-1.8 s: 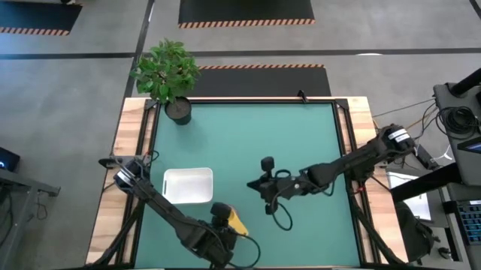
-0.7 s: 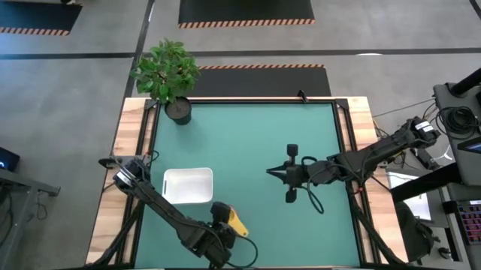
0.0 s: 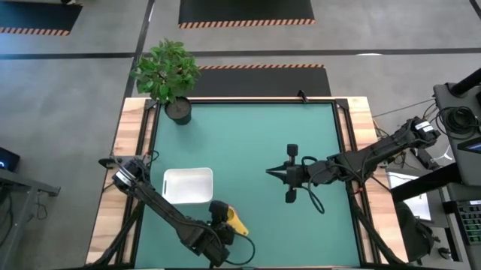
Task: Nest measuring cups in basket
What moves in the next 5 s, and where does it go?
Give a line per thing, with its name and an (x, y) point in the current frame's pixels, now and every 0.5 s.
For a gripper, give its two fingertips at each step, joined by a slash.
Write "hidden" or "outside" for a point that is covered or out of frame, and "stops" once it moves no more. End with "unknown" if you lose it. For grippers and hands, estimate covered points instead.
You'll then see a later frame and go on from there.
nested measuring cups with yellow top cup: (230, 219) (230, 219) (231, 220) (232, 221) (227, 213) (209, 195) (194, 185) (188, 184) stops
robot's left gripper: (227, 218)/(226, 228) (227, 223)/(226, 226) (228, 223)/(228, 226) (230, 225)/(230, 228) (231, 222)/(230, 226) (212, 203)/(212, 207) (191, 188)/(192, 191) stops

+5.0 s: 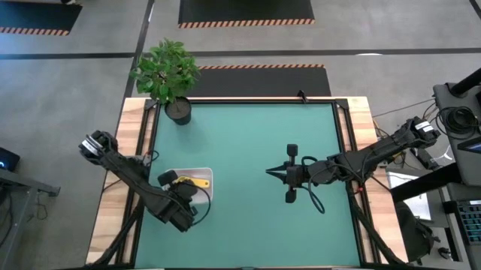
robot's left gripper: (187, 188)/(189, 191) (186, 189)/(188, 192) (188, 190)/(189, 193) (187, 190)/(190, 193) (188, 188)/(191, 193) (190, 189)/(194, 197) (199, 189)/(201, 197) (206, 203)/(206, 204) (203, 181)/(203, 181) (197, 161)/(197, 161) (185, 155)/(185, 155)
robot's right gripper: (266, 171)/(266, 171) (266, 171)/(266, 171) (266, 171)/(266, 171) (266, 171)/(266, 171) (266, 171)/(266, 171) (266, 171)/(266, 171) (266, 173)/(266, 173) (265, 179)/(265, 179) (278, 173)/(278, 173) (291, 158)/(291, 158) (302, 157)/(302, 156)

